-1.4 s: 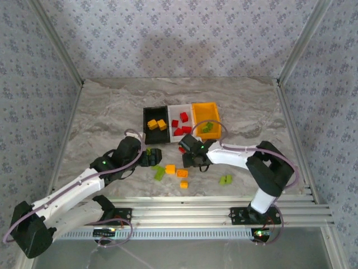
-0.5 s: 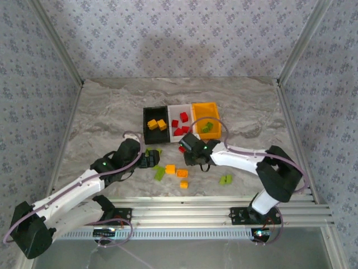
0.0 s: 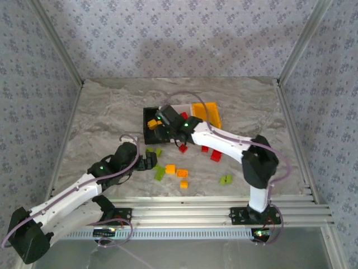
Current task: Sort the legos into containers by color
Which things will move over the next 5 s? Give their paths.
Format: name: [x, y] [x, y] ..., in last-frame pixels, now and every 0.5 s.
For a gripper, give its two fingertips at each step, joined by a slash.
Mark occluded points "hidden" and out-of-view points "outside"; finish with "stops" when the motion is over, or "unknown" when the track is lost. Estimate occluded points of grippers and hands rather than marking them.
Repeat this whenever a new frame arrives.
small green brick: [155, 167] hidden hidden hidden hidden hidden hidden hidden [205, 126] [203, 121] [200, 118]
robot's left gripper: [134, 158]/[153, 156] [131, 160]/[150, 158] [131, 160]/[150, 158] [140, 159]/[156, 159] [146, 159]/[160, 160] [148, 162]/[155, 163] [155, 157]/[160, 157] [190, 120]/[195, 121] [203, 115]/[212, 116] [200, 116]/[217, 120] [165, 141]/[183, 144]
robot's right gripper: [160, 132]/[167, 130] [151, 128]/[161, 126] [154, 121]/[167, 120] [178, 138]/[191, 138] [184, 138]/[197, 139] [187, 139]/[200, 140] [196, 140]/[210, 142] [210, 148]/[223, 152] [214, 151]/[228, 155] [215, 151]/[228, 157] [210, 150]/[223, 155]

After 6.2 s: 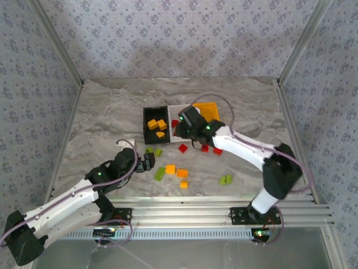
small orange brick: [184, 184] [184, 184] [184, 184] [184, 184] hidden hidden hidden [156, 128] stops
robot's left gripper: [131, 157]/[151, 155] [127, 159]/[146, 156] [124, 161]/[143, 159] [124, 161]/[143, 158] [123, 162]/[142, 159] [123, 162]/[142, 159] [125, 163]/[144, 160] [129, 164]/[148, 162] [146, 170]/[161, 173] [150, 172]/[162, 176] [157, 172]/[162, 174]
robot's right gripper: [180, 130]/[188, 130] [174, 118]/[184, 120] [173, 133]/[187, 134] [177, 183]/[191, 178] [180, 187]/[189, 184] [170, 170]/[176, 168] [154, 126]/[160, 125] [147, 121]/[160, 119] [170, 120]/[184, 121] [179, 126]/[193, 127] [185, 123]/[198, 125]

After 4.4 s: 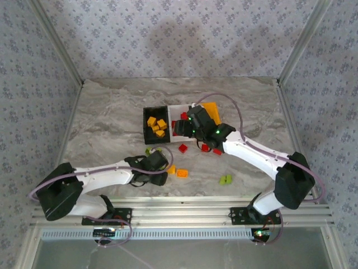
red brick: [218, 150] [218, 150] [218, 150] [218, 150] hidden hidden [218, 150] [218, 150] hidden hidden [177, 120]
robot's left gripper: [150, 172]/[162, 177] [157, 172]/[162, 174] [160, 157]/[166, 158] [198, 125]/[203, 127] [205, 116]/[214, 119] [189, 117]/[208, 121] [154, 145]/[172, 147] [135, 156]/[155, 155] [132, 159]/[151, 159] [131, 162]/[150, 161] [141, 165]/[158, 166]
robot's right gripper: [178, 126]/[192, 127] [184, 123]/[198, 125] [199, 128]/[213, 131] [218, 140]/[231, 145] [219, 145]/[232, 150] [217, 147]/[230, 153] [213, 143]/[225, 149] [215, 147]/[222, 150] [179, 125]/[186, 126] [175, 120]/[183, 121] [178, 121]/[191, 123]

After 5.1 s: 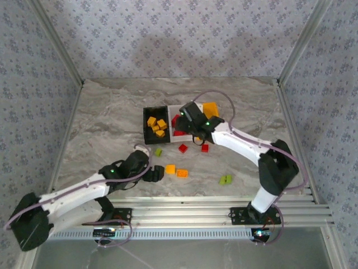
square orange brick: [170, 169] [170, 169] [170, 169] hidden hidden [169, 149] [161, 124] hidden [162, 122] stops
small green brick: [223, 180] [223, 180] [223, 180] [223, 180] [223, 180] [223, 180] [223, 180] [223, 180] [223, 180] [223, 180] [215, 176]
robot's left gripper: [145, 167]/[161, 170] [159, 168]/[174, 173] [158, 167]/[173, 171] [162, 164]/[174, 169] [168, 163]/[174, 165] [163, 150]/[169, 152] [152, 126]/[158, 126] [153, 121]/[168, 120] [153, 138]/[171, 139] [148, 152]/[166, 152] [147, 151]/[165, 151]
robot's right gripper: [180, 123]/[194, 125] [193, 136]/[206, 138] [195, 137]/[208, 140] [197, 137]/[210, 140] [197, 137]/[211, 140] [198, 136]/[212, 140] [202, 138]/[216, 142] [209, 154]/[223, 158] [217, 172]/[233, 177] [215, 181]/[229, 185] [211, 178]/[217, 179]

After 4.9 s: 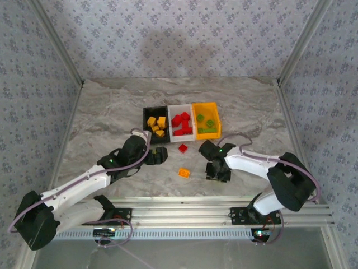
small green brick: [216, 177] [213, 174] hidden hidden [201, 120] [201, 120] [201, 120] hidden hidden [201, 120] [201, 120]
small green brick: hidden [227, 172] [227, 172] [227, 172] [227, 172] [226, 172] hidden hidden hidden [211, 122] [211, 122]
robot's left gripper: [147, 151]/[165, 151] [146, 153]/[164, 152] [142, 159]/[159, 158] [140, 161]/[157, 160] [138, 164]/[156, 162] [138, 164]/[156, 162] [138, 165]/[156, 162] [138, 164]/[155, 162] [137, 164]/[154, 162] [159, 163]/[176, 168] [175, 167]/[190, 175]
robot's right gripper: [212, 178]/[219, 180] [202, 159]/[207, 160] [203, 120]/[208, 121] [201, 118]/[212, 122] [219, 163]/[232, 168] [222, 173]/[229, 175] [208, 152]/[213, 154] [204, 119]/[208, 120] [200, 115]/[210, 118] [205, 137]/[218, 140] [214, 145]/[227, 150]

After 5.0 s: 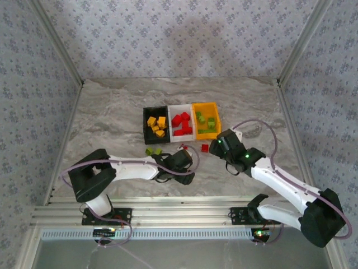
small red brick: [205, 148] [205, 148] [205, 148] [205, 148] [205, 148] hidden hidden hidden hidden hidden [180, 119]
robot's left gripper: [175, 167]/[189, 175] [177, 167]/[185, 172] [161, 139]/[170, 141] [151, 121]/[161, 120] [151, 115]/[170, 114] [144, 145]/[162, 144] [132, 156]/[150, 154] [129, 157]/[147, 154] [127, 159]/[145, 156] stops
robot's right gripper: [214, 145]/[227, 150] [216, 145]/[229, 150] [215, 144]/[228, 149] [215, 145]/[228, 150] [213, 146]/[225, 152] [202, 145]/[214, 149] [204, 147]/[210, 148] [187, 130]/[193, 131] [178, 118]/[189, 119] [178, 128]/[191, 128] [178, 147]/[192, 147]

